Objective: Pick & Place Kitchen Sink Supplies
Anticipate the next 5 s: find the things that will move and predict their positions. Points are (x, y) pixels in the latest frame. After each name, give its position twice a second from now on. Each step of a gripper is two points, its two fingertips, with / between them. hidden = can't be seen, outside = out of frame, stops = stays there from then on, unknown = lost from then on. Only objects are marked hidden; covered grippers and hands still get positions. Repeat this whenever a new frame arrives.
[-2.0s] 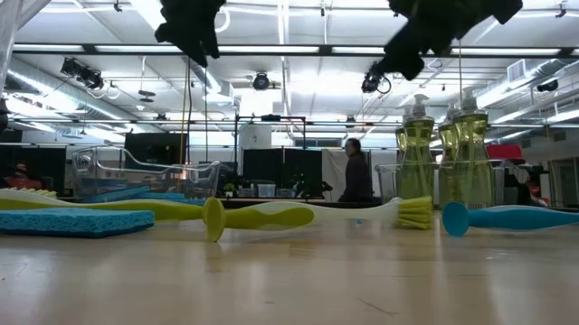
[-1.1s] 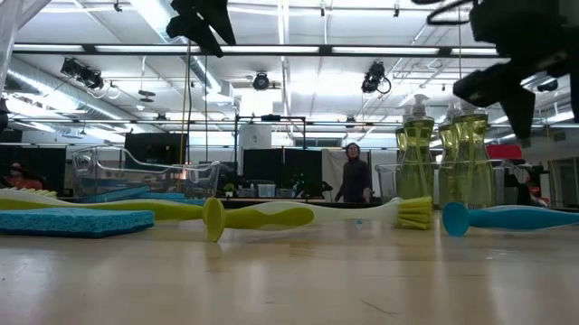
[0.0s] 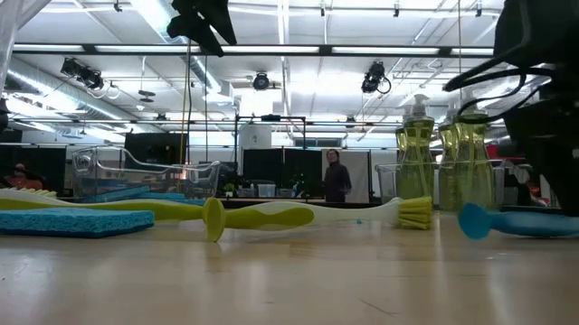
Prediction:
blue dish brush: (572, 222) (572, 222) (538, 191) (481, 132) (409, 53) (355, 13) (313, 5) (292, 3) (284, 5) stops
robot's left gripper: (223, 56)/(234, 45) (223, 56)/(234, 45) (223, 55)/(235, 45) (223, 41)/(234, 27) (243, 8)/outside outside outside outside outside outside outside
robot's right gripper: outside outside outside (530, 140)/(524, 141) (412, 59)/(411, 62) (320, 2)/(322, 6) outside outside outside outside outside

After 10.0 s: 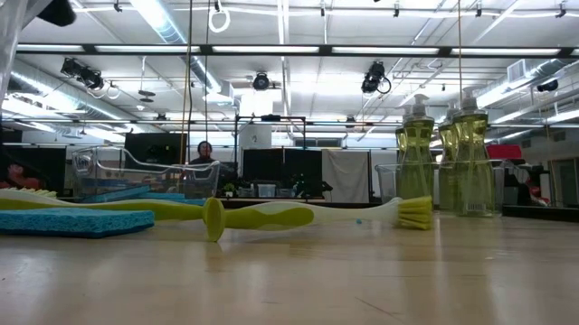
green and white dish brush: (318, 216) (318, 216) (318, 216) (318, 216) (318, 216) (318, 216) (318, 216) (318, 215) (318, 215) (311, 153) (308, 96)
robot's left gripper: outside (61, 56)/(28, 3) (182, 92)/(179, 61) (236, 88)/(241, 57) (237, 70)/(242, 40) (231, 25)/outside (228, 24)/outside (226, 25)/outside (226, 25)/outside (226, 25)/outside (226, 20)/outside
robot's right gripper: outside outside outside/(352, 0) (390, 38)/(374, 52) (382, 101)/(361, 108) (387, 142)/(360, 145) (390, 192)/(359, 191) (388, 226)/(360, 220) (379, 224)/(372, 223) (362, 179)/(357, 179) (350, 100)/(348, 102)

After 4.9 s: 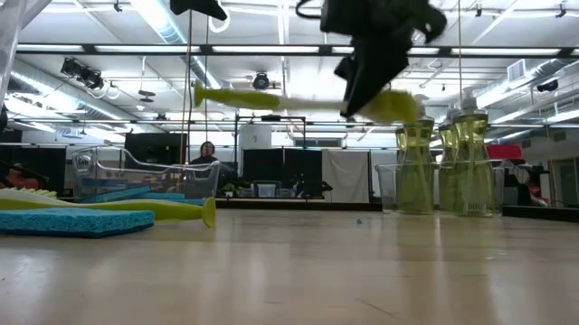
green and white dish brush: (306, 103) (315, 70) (319, 43) (300, 41) (289, 44) (282, 38) (281, 32) (279, 30) (277, 25) (264, 19) hidden
robot's left gripper: (226, 20)/outside (226, 21)/outside (239, 17)/(242, 2) (243, 22)/(241, 20) (251, 45)/(247, 53) (257, 54)/(248, 66) (259, 60)/(252, 69) (258, 64)/(255, 66) (259, 63)/(256, 66) (247, 67)/(245, 69) (212, 22)/(209, 20)
robot's right gripper: (350, 115)/(347, 117) (368, 67)/(367, 72) (342, 43)/(343, 49) (311, 38)/(313, 44) (297, 42)/(299, 48) (294, 31)/(296, 38) (295, 26)/(296, 33) (296, 22)/(297, 30) (293, 15)/(295, 35) outside/(296, 26) outside/(307, 15)

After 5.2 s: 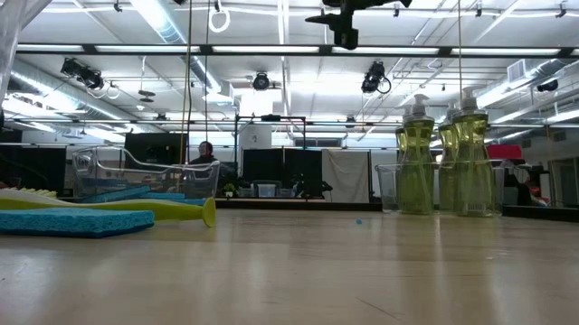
robot's left gripper: (184, 4)/outside outside outside outside outside outside outside (59, 20)/outside (132, 40)/(116, 28) (163, 34)/(154, 19) (143, 79)/(122, 67)
robot's right gripper: outside/(307, 19) outside/(307, 27) outside/(307, 29) outside/(306, 28) outside/(306, 26) outside/(306, 26) outside/(306, 26) (297, 0)/(297, 33) (292, 38)/(287, 58) (293, 75)/(283, 92) (297, 88)/(288, 106)

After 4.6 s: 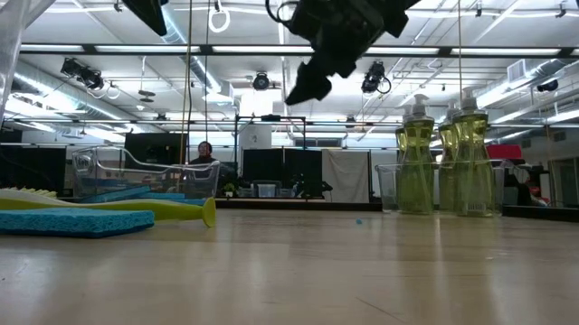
robot's left gripper: (164, 35)/(153, 20) (143, 89)/(118, 76) (179, 98)/(161, 86) (195, 127)/(178, 113) (186, 139)/(168, 120) (153, 170)/(133, 157) (149, 195)/(128, 189) (166, 192)/(144, 185) (153, 213)/(131, 210) (146, 223)/(129, 221) (131, 203)/(121, 200)
robot's right gripper: (298, 84)/(288, 102) (291, 83)/(283, 102) (299, 87)/(293, 107) (307, 105)/(302, 120) (322, 97)/(313, 111) (358, 76)/(348, 88) (369, 41)/(363, 53) (370, 38)/(366, 49) (366, 34)/(362, 45) (364, 33)/(361, 45) (362, 31)/(359, 43)

